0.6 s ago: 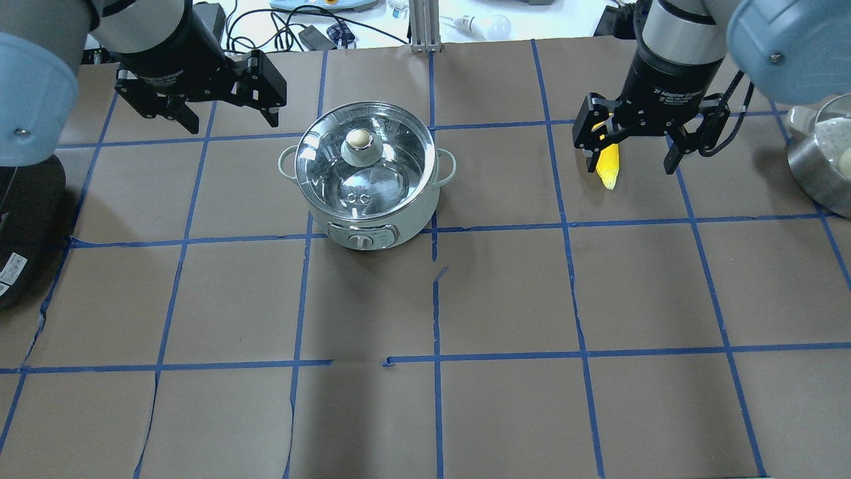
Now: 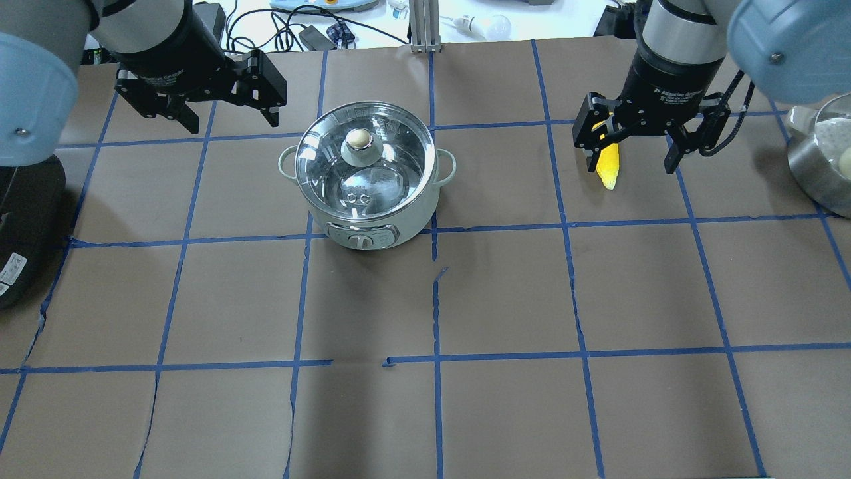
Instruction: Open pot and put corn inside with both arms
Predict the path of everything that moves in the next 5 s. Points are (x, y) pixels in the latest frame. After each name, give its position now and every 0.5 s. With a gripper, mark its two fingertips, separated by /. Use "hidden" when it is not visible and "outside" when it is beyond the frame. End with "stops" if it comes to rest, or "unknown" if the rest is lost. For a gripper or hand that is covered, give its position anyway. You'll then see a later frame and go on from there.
glass pot lid: (364, 158) (364, 158) (364, 158) (364, 158) (364, 158) (364, 158) (364, 158) (364, 158) (365, 157) (367, 152) (333, 125)
robot's left gripper: (201, 127)/(273, 120) (200, 126)/(273, 119) (200, 126)/(272, 118) (198, 121)/(271, 114) (211, 128)/(281, 120) (258, 132)/(317, 119) (312, 124)/(365, 112) (338, 136)/(387, 127) (349, 144)/(382, 138) (351, 138)/(378, 133) (327, 106)/(356, 101)
robot's right gripper: (592, 167)/(664, 169) (593, 168)/(663, 169) (592, 173)/(662, 174) (592, 176)/(662, 177) (593, 177)/(663, 178) (592, 173)/(661, 174) (595, 148)/(659, 148) (593, 138)/(651, 141) (591, 135)/(642, 139) (586, 145)/(632, 148) (587, 154)/(629, 158)

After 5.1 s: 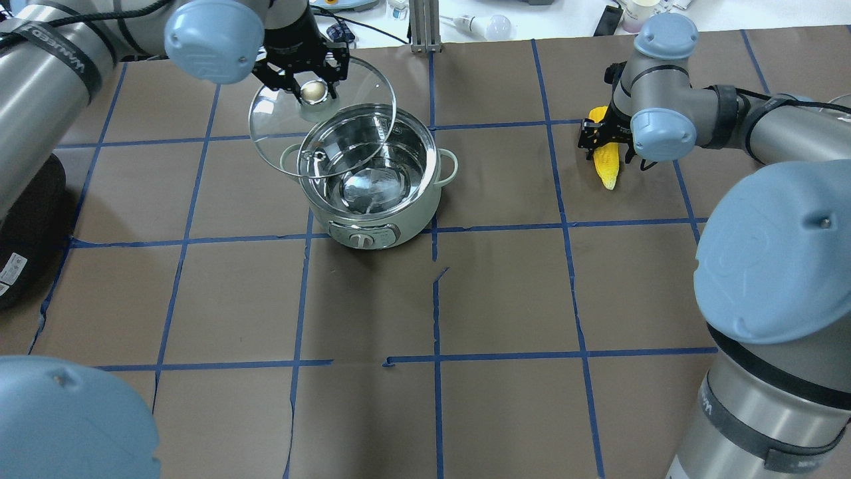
glass pot lid: (322, 116) (254, 147) (187, 179) (177, 208) (187, 224) stops
yellow corn cob: (605, 148) (579, 120) (554, 92) (459, 95) (384, 130) (374, 161) (374, 172) stops
robot's left gripper: (305, 99)/(333, 94) (207, 109)/(234, 107) (155, 159)/(182, 158) (159, 203)/(184, 201) (168, 212)/(193, 209) (150, 203)/(196, 199) (120, 161)/(175, 158) (160, 126)/(230, 121) (213, 131)/(288, 128) (200, 124)/(274, 124) (191, 120)/(263, 123)
robot's right gripper: (589, 154)/(627, 158) (602, 137)/(622, 139) (563, 102)/(584, 103) (441, 92)/(460, 92) (368, 135)/(386, 133) (354, 149)/(390, 145) (359, 132)/(410, 127) (452, 96)/(510, 100) (524, 92)/(589, 97) (561, 116)/(631, 115) (567, 124)/(640, 121)

